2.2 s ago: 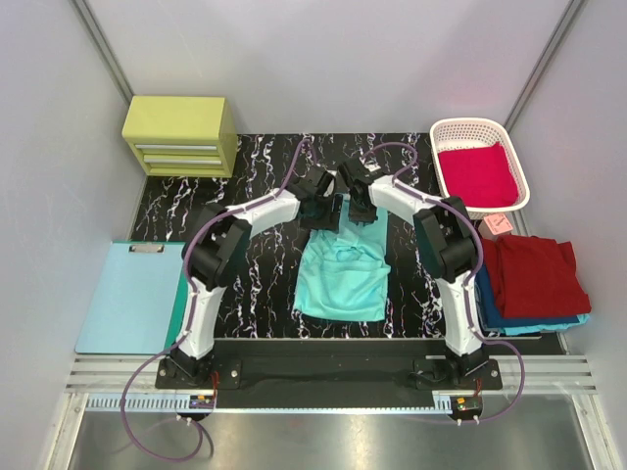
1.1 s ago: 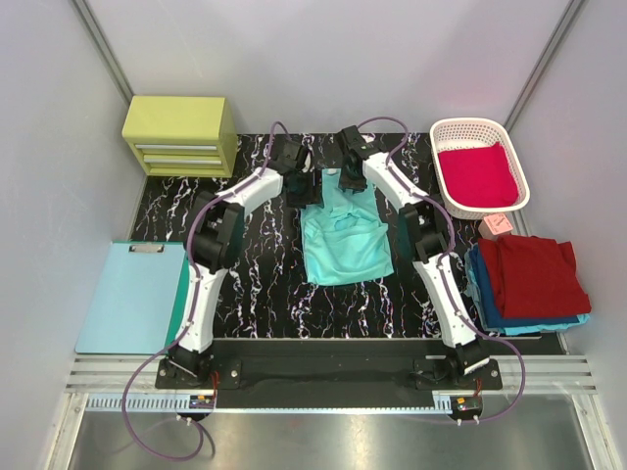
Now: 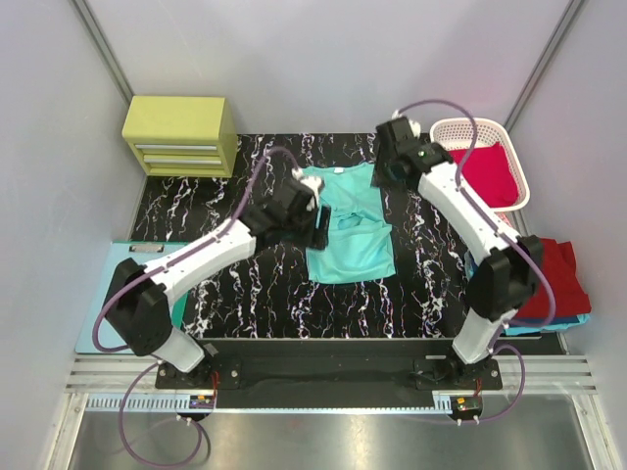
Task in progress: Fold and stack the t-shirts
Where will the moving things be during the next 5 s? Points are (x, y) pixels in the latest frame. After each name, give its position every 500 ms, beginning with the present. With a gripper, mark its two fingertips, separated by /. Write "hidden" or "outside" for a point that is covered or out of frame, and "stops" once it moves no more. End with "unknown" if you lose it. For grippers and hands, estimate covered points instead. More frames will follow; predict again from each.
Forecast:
robot's left gripper: (304, 236)/(326, 241) (295, 276)/(316, 284) (301, 277)/(319, 285) (305, 269)/(320, 273) (306, 279)/(311, 280) stops
robot's right gripper: (376, 185)/(388, 187) (379, 257)/(390, 258) (381, 263)/(393, 263) (384, 267)/(396, 267) (385, 267)/(395, 267) (388, 284)/(406, 285) (387, 283)/(401, 284) (387, 275)/(400, 276) (383, 262)/(397, 264) (394, 260)/(408, 263) (386, 269)/(399, 271)

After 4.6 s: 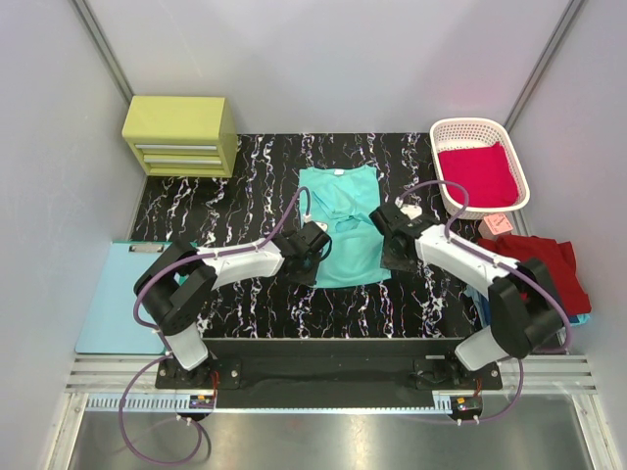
turquoise t-shirt: (344, 227) (344, 227) (346, 229) (348, 231) (348, 231) (347, 233) (347, 235) (346, 233) (343, 225) (340, 215) (338, 210)
robot's left gripper: (306, 280)/(311, 282) (305, 280)/(311, 282) (305, 280)/(311, 282) (301, 281)/(313, 284) (302, 282)/(309, 284) (304, 284)/(309, 285) (305, 285)/(305, 285) (298, 270)/(298, 270) (301, 257)/(301, 257) (291, 224)/(291, 224) (295, 196)/(295, 196)
robot's right gripper: (391, 267)/(403, 269) (384, 270)/(396, 272) (387, 281)/(393, 282) (390, 285)/(390, 285) (390, 285)/(390, 285) (390, 285)/(390, 285) (394, 290)/(394, 290) (396, 277)/(396, 277) (392, 257)/(392, 257) (390, 217)/(390, 217) (384, 193)/(384, 193)

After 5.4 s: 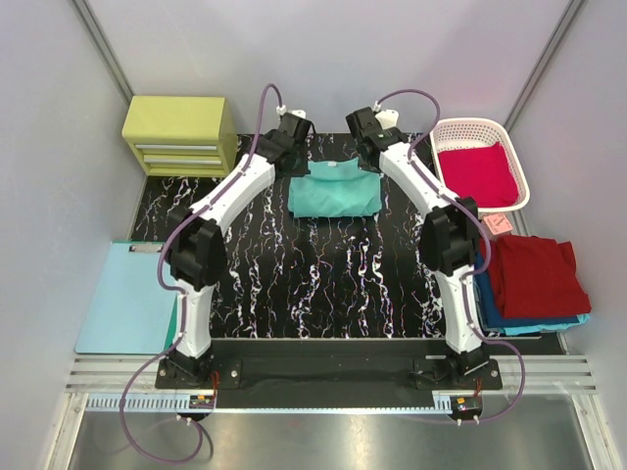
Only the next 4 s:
turquoise t-shirt: (335, 190) (334, 191) (334, 189) (334, 189) (334, 194) (335, 218) (334, 260) (334, 272) (334, 272)
robot's left gripper: (298, 172)/(298, 172) (294, 173)/(294, 173) (286, 174)/(298, 173) (306, 191)/(316, 191) (312, 212)/(320, 211) (315, 235)/(321, 235) (309, 280)/(314, 281) (300, 254)/(318, 258) (294, 241)/(313, 244)
robot's right gripper: (376, 168)/(376, 168) (377, 171)/(377, 171) (367, 169)/(378, 171) (357, 189)/(360, 190) (354, 205)/(356, 205) (356, 225)/(358, 225) (356, 278)/(358, 278) (349, 252)/(357, 252) (350, 242)/(354, 242)

